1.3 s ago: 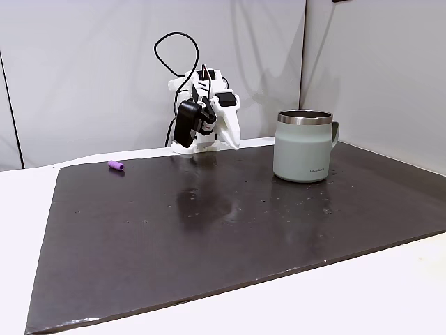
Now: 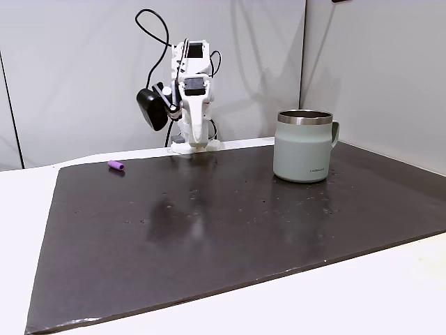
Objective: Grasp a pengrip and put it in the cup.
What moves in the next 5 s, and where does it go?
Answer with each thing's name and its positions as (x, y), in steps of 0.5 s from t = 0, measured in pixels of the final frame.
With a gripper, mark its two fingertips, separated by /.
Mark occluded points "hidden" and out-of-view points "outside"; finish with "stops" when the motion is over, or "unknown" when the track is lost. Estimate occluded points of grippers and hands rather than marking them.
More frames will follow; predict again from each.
purple pen grip: (116, 165) (116, 165) (116, 165) (116, 165) (116, 165) (123, 161) (122, 151) (143, 126) (203, 103) (256, 95) (290, 88)
white robot gripper: (198, 142)/(198, 140) (170, 143)/(174, 141) (142, 145)/(149, 143) (111, 154)/(129, 148) (110, 166)/(125, 157) (119, 163)/(127, 158) (118, 153)/(123, 149) (139, 127)/(143, 124) (200, 104)/(201, 102) (254, 96)/(250, 94) (289, 89)/(284, 88)

